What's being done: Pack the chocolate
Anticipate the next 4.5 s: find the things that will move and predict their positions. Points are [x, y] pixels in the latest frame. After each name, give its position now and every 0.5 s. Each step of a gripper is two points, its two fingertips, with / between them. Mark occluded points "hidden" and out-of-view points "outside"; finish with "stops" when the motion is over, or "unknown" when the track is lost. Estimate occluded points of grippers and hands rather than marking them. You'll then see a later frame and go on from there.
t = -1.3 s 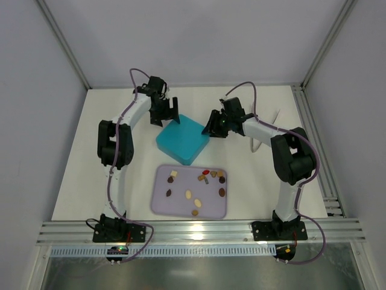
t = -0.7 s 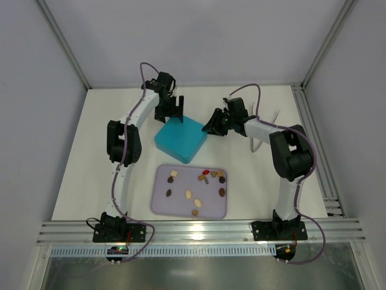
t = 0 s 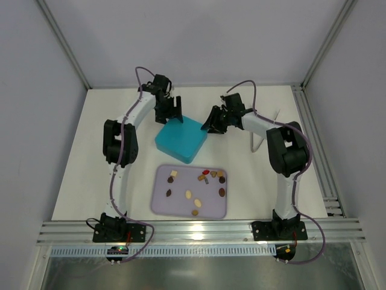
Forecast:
teal square box: [181, 139] [194, 142] [204, 144] [206, 144] [205, 142] [202, 137] stops
robot's left gripper: [170, 125]/[183, 123] [184, 127]/[194, 121] [188, 130]/[200, 123] [185, 132]/[197, 127] [184, 140]/[196, 135] [182, 138]/[192, 133] [181, 136]/[192, 131] [174, 132]/[188, 127] [156, 123]/[173, 119] [143, 137]/[161, 136]
robot's right gripper: [202, 129]/[208, 132] [195, 119]/[203, 122] [204, 110]/[216, 114] [224, 125]/[238, 130] [218, 144]/[228, 148] [212, 124]/[220, 127] [212, 125]/[220, 127] [214, 122]/[227, 126] [240, 104]/[259, 109] [250, 125]/[270, 130]

